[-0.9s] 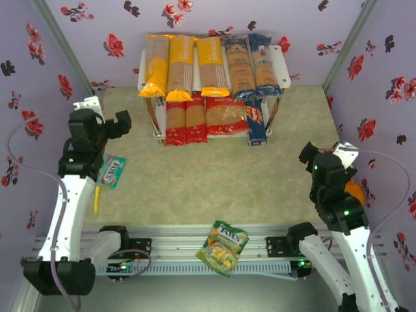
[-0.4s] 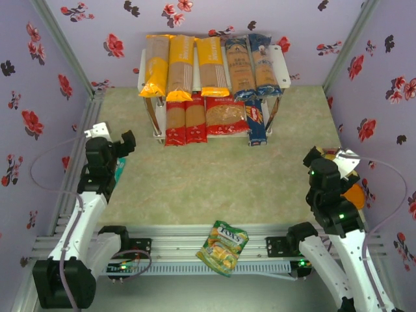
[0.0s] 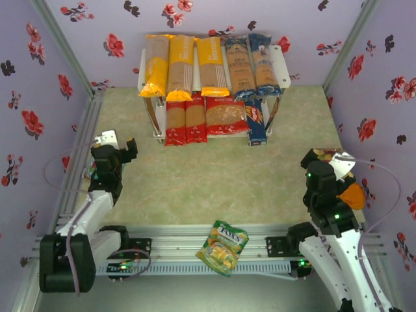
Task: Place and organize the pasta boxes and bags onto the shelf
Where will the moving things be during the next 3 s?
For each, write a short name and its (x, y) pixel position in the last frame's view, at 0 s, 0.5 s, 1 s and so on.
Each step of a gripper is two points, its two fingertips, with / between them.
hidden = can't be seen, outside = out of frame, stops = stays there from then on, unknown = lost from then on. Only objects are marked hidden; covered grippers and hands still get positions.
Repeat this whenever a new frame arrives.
robot's left gripper: (103, 144)/(128, 139) (115, 147)/(138, 146) (121, 150)/(143, 151) (121, 149)/(144, 150) (121, 148)/(143, 149) (117, 144)/(140, 144) (117, 144)/(140, 144)
robot's right gripper: (319, 152)/(343, 169) (313, 150)/(338, 165) (296, 154)/(319, 164) (297, 149)/(319, 160) (285, 142)/(307, 149) stops

